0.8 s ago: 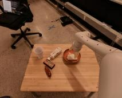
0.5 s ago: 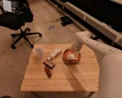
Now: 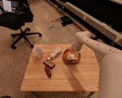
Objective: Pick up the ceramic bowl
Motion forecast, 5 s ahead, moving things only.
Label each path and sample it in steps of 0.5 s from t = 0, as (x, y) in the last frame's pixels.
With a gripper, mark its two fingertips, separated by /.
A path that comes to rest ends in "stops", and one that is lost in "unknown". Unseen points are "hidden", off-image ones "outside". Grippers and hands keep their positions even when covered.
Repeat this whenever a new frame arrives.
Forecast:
brown ceramic bowl: (72, 56) (72, 56) (72, 56) (72, 56) (72, 56) (72, 56) (72, 56) (72, 56) (72, 56) (72, 55) (73, 53)
white sponge: (72, 57) (72, 57) (72, 57) (72, 57) (72, 57) (72, 57) (72, 57) (72, 57) (72, 57) (72, 56) (73, 55)
robot's right gripper: (74, 57)/(68, 49) (74, 57)/(68, 49) (73, 57)/(68, 50) (73, 58)/(68, 50) (73, 58)/(68, 50) (73, 59)/(68, 51) (75, 59)/(71, 52) (79, 61)/(75, 53) (79, 63)/(76, 56) (78, 61)/(76, 57) (77, 56)/(77, 56)

